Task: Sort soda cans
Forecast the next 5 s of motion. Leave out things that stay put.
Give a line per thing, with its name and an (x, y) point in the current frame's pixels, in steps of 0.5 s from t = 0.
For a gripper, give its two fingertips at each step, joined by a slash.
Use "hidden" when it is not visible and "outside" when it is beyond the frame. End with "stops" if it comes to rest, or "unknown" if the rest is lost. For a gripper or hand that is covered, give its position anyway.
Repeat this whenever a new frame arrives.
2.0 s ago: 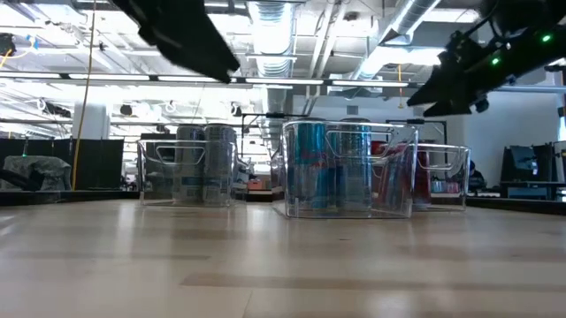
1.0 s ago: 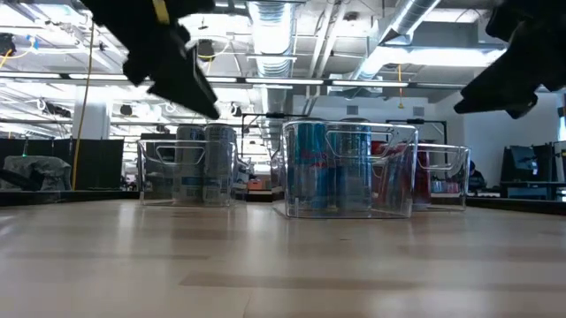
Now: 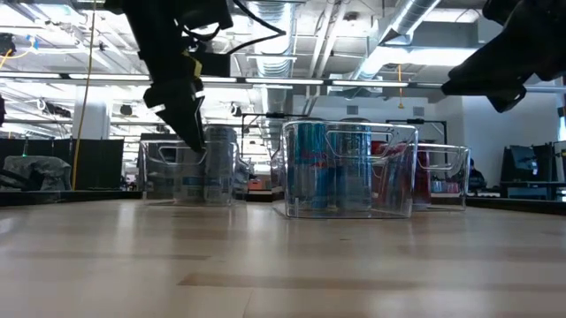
clear bin with silver cans: (192, 172) (193, 173) (191, 173) (190, 172) (188, 171) (182, 166) (179, 162) (180, 164) (179, 165) (176, 165) (172, 165)
clear bin with blue cans: (345, 170) (345, 170) (345, 170) (345, 170) (345, 170) (345, 170) (345, 170) (345, 170) (337, 170) (324, 170) (311, 170)
robot's left gripper: (201, 143)/(198, 150) (208, 136)/(202, 141) (204, 148)/(199, 149) (198, 154)/(197, 155) (198, 151)/(198, 151) (200, 137)/(199, 136) (199, 126)/(198, 125) (211, 104)/(209, 100) (211, 67)/(209, 63) (186, 60)/(185, 58) (177, 81)/(176, 79)
robot's right gripper: (448, 76)/(442, 89) (452, 74)/(445, 87) (450, 69)/(443, 84) (418, 69)/(415, 81) (418, 66)/(415, 79) (417, 64)/(415, 78) (421, 77)/(418, 90) (424, 98)/(424, 109) (435, 158)/(436, 159) (392, 180)/(392, 181) (368, 184)/(368, 185)

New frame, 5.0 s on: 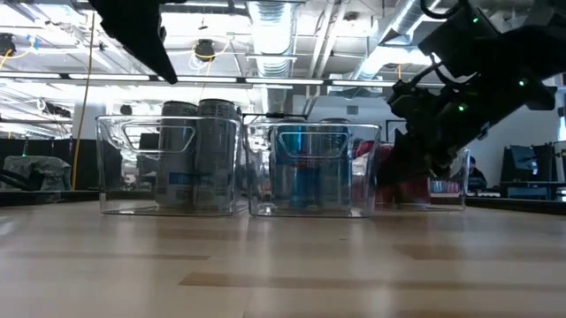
clear bin with red cans: (410, 177) (410, 177) (410, 177) (409, 177) (409, 177) (439, 175) (450, 173) (449, 167) (445, 168) (440, 172) (440, 172)
robot's left gripper: (177, 81)/(176, 79) (175, 84)/(174, 82) (178, 78)/(178, 77) (179, 79)/(178, 78) (165, 105)/(164, 106) (164, 108)/(163, 108) (164, 108)/(163, 108) (164, 108)/(163, 108) (164, 108)/(163, 108) (164, 108)/(163, 108) (170, 33)/(170, 30)
robot's right gripper: (368, 184)/(368, 185) (400, 155)/(401, 155) (414, 99)/(414, 100) (409, 136)/(405, 134) (409, 159)/(407, 157) (415, 158)/(414, 158) (435, 155)/(434, 155) (443, 137)/(442, 137) (415, 150)/(415, 151) (427, 129)/(415, 133) (402, 12)/(389, 33)

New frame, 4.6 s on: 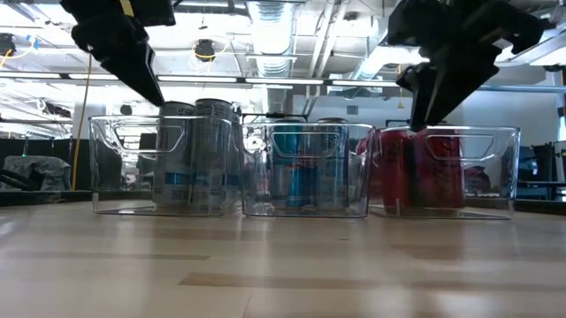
robot's left gripper: (163, 106)/(162, 106) (166, 24)/(165, 21) (143, 9)/(143, 9) (136, 33)/(136, 33) (136, 43)/(136, 43) (142, 52)/(142, 52) (149, 68)/(149, 68) (153, 87)/(153, 87) (152, 92)/(152, 92) stops
robot's right gripper: (428, 125)/(414, 131) outside/(393, 16) outside (463, 17)/(463, 17) (467, 34)/(467, 34) (450, 55)/(450, 55) (445, 68)/(445, 68) (437, 87)/(437, 87) stops

